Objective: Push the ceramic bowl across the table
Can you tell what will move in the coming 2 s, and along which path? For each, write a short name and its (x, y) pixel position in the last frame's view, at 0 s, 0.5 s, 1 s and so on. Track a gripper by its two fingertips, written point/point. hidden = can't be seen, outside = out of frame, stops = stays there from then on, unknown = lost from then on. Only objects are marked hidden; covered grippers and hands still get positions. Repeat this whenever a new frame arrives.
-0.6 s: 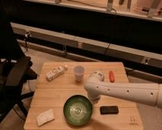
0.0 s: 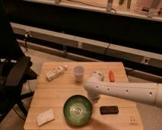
green ceramic bowl: (78, 110) (78, 110) (76, 111) (73, 112) (68, 114)
robot's right gripper: (93, 103)/(92, 102) (92, 103)/(92, 101) (91, 106)/(90, 105) (88, 108)/(88, 107) (83, 109)/(83, 108)

